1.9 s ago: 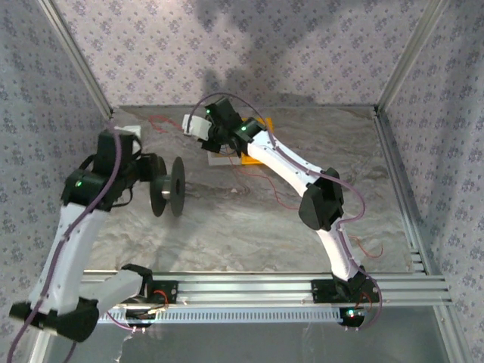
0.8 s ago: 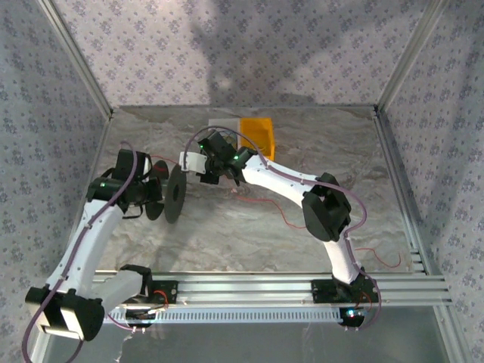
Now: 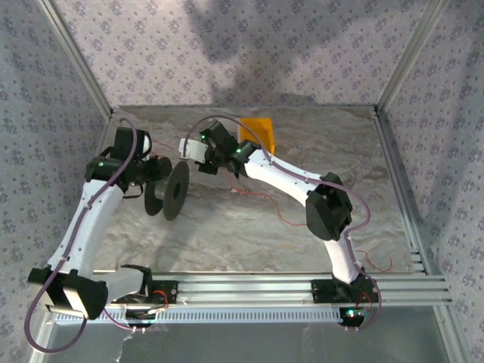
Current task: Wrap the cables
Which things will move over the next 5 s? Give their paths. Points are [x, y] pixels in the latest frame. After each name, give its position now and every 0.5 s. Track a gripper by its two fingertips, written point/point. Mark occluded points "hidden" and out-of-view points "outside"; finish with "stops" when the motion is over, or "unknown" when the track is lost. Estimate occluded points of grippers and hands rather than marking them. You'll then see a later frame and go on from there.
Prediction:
dark grey spool: [166, 188] [166, 189] [166, 190] [166, 191] [164, 194] [162, 198] [159, 202] [156, 203] [159, 203] [162, 203] [164, 197]
thin red cable: [260, 194] [259, 194] [259, 194] [258, 194] [259, 192] [260, 190] [262, 189] [270, 186] [270, 187] [268, 192] [267, 191]
robot's left gripper: [152, 171]/[156, 170] [145, 161]/[155, 160] [144, 153]/[152, 151] [150, 151]/[151, 151] [152, 171]/[153, 171] [148, 174]/[148, 174] [146, 184]/[146, 184] [137, 190]/[146, 191] [131, 183]/[145, 184] [143, 198]/[146, 198] [147, 189]/[148, 189]
robot's right gripper: [197, 157]/[198, 157] [197, 153]/[197, 152] [193, 158]/[193, 157] [193, 157]/[193, 156] [200, 137]/[200, 136] [197, 137]/[198, 136] [198, 149]/[198, 148] [213, 137]/[213, 137] [209, 138]/[209, 137] [205, 148]/[205, 147] [206, 146]/[207, 145]

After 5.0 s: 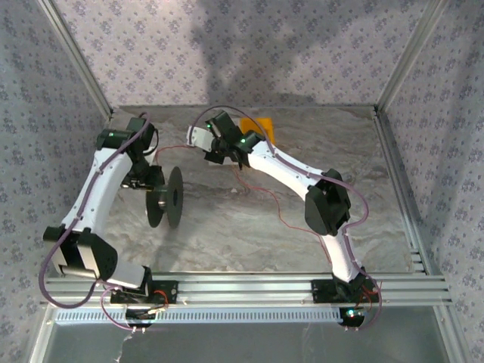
dark grey spool: [164, 197] [167, 179] [156, 175] [152, 170] [151, 167] [150, 166] [151, 167] [155, 167] [160, 167] [164, 168] [165, 172]
thin red cable: [267, 191] [266, 186] [264, 188] [262, 189] [262, 189] [258, 190] [257, 190] [257, 190] [258, 189] [258, 188] [256, 183]
robot's left gripper: [148, 188]/[148, 188] [151, 171]/[151, 171] [146, 160]/[151, 161] [144, 171]/[149, 172] [137, 162]/[146, 162] [120, 178]/[136, 175] [133, 169]/[137, 168] [138, 167]/[139, 167] [147, 168]/[147, 168] [150, 169]/[150, 169] [148, 172]/[154, 173]

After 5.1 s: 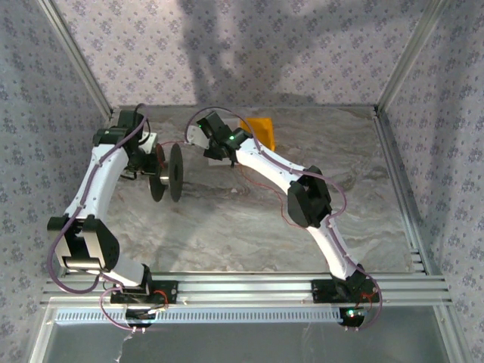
dark grey spool: [166, 172] [164, 180] [163, 188] [162, 192] [162, 182] [167, 138] [183, 128] [184, 129] [182, 122] [176, 90] [189, 96]
thin red cable: [256, 182] [254, 184] [253, 186] [252, 187] [255, 184] [271, 171] [276, 153] [279, 142] [276, 113] [273, 158] [257, 173]
robot's left gripper: [147, 171]/[154, 172] [145, 162]/[159, 163] [147, 171]/[156, 171] [150, 170]/[151, 170] [150, 169]/[151, 168] [149, 108]/[151, 108] [166, 105]/[167, 105] [165, 105]/[167, 105] [159, 104]/[160, 103] [134, 72]/[136, 70] [145, 72]/[146, 70]
robot's right gripper: [212, 143]/[212, 142] [210, 142]/[211, 141] [205, 146]/[205, 146] [204, 152]/[204, 152] [201, 146]/[203, 138] [244, 123]/[262, 96] [263, 150]/[278, 129] [270, 138]/[272, 135] [285, 119]/[286, 118] [261, 150]/[261, 149] [231, 156]/[232, 155]

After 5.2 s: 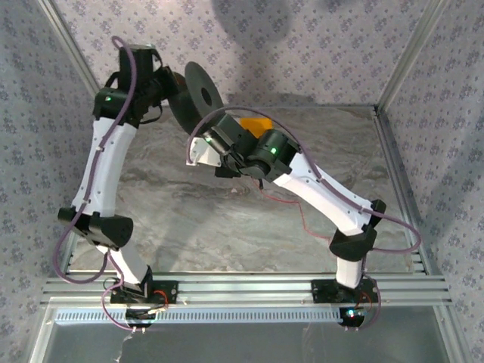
dark grey spool: [194, 99] [201, 137] [204, 156] [201, 151] [198, 141] [195, 122] [190, 97] [183, 103] [171, 104] stops
thin red cable: [251, 178] [258, 172] [261, 156] [259, 136] [255, 116] [247, 108] [232, 113] [232, 119] [222, 123] [212, 117] [212, 104]
robot's left gripper: [168, 80]/[169, 80] [188, 105]/[190, 105] [193, 128]/[195, 129] [201, 130]/[202, 130] [192, 112]/[193, 113] [173, 100]/[174, 100] [156, 79]/[157, 78] [147, 86]/[148, 85] [142, 93]/[143, 92] [128, 89]/[129, 88] [133, 90]/[134, 89]
robot's right gripper: [220, 153]/[220, 151] [213, 136]/[213, 135] [230, 118]/[230, 117] [237, 119]/[237, 118] [260, 103]/[263, 100] [261, 125]/[262, 125] [244, 135]/[245, 135] [251, 144]/[253, 143] [258, 162]/[265, 158] [266, 177]/[274, 174] [268, 163]/[279, 158]

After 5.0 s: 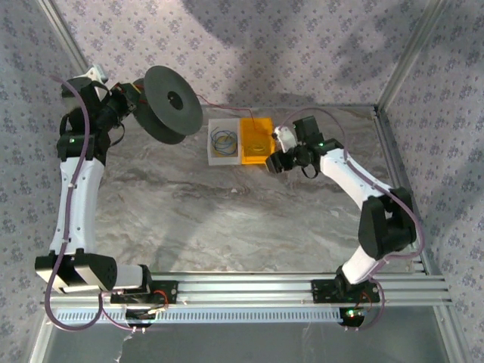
dark grey spool: [168, 105] [173, 99] [174, 92] [179, 98] [193, 125] [204, 167] [205, 164] [202, 134] [204, 108] [201, 91] [206, 108]
thin red cable: [212, 104] [220, 99] [222, 97] [208, 116] [200, 142] [212, 147] [215, 139] [213, 123] [212, 109] [162, 104] [158, 107]
robot's left gripper: [133, 90]/[134, 89] [141, 79]/[142, 78] [140, 70]/[141, 70] [132, 78]/[133, 77] [178, 102]/[179, 102] [209, 143]/[210, 143] [209, 148]/[211, 149] [179, 100]/[181, 101] [174, 84]/[175, 84] [165, 70]/[165, 69] [170, 75]/[171, 75]
robot's right gripper: [268, 164]/[279, 158] [271, 143]/[284, 132] [269, 147]/[272, 144] [249, 181]/[250, 180] [213, 176]/[213, 176] [239, 121]/[240, 120] [263, 127]/[264, 126] [256, 150]/[257, 150] [249, 152]/[252, 150] [241, 161]/[244, 158] [254, 158]/[264, 149]

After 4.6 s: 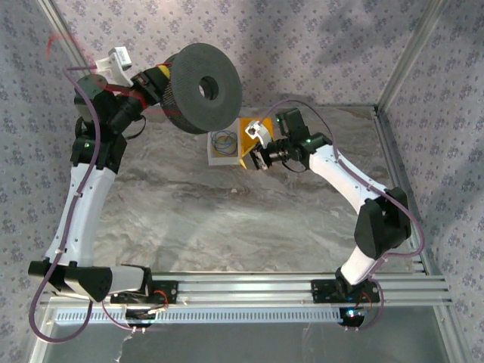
dark grey spool: [201, 88] [207, 113] [214, 157] [217, 177] [219, 180] [220, 180] [222, 180] [223, 180] [220, 152] [213, 123] [204, 108]
thin red cable: [149, 104] [160, 108] [206, 145] [226, 164] [228, 167] [230, 166] [232, 163] [234, 160] [233, 142] [226, 124] [211, 119]
robot's left gripper: [164, 69]/[165, 69] [180, 87]/[181, 87] [211, 137]/[213, 137] [219, 149]/[220, 150] [219, 148]/[221, 149] [223, 149]/[224, 150] [224, 147]/[225, 148] [225, 147]/[226, 148] [227, 146]/[228, 147] [192, 94]/[193, 94] [163, 94]/[164, 93]
robot's right gripper: [241, 161]/[244, 157] [258, 156]/[271, 144] [265, 133]/[283, 114] [269, 114]/[288, 95] [299, 134]/[320, 135] [294, 138]/[313, 141] [285, 139]/[302, 141] [289, 137]/[296, 138] [297, 139]/[297, 140] [299, 153]/[299, 153] [266, 178]/[267, 178]

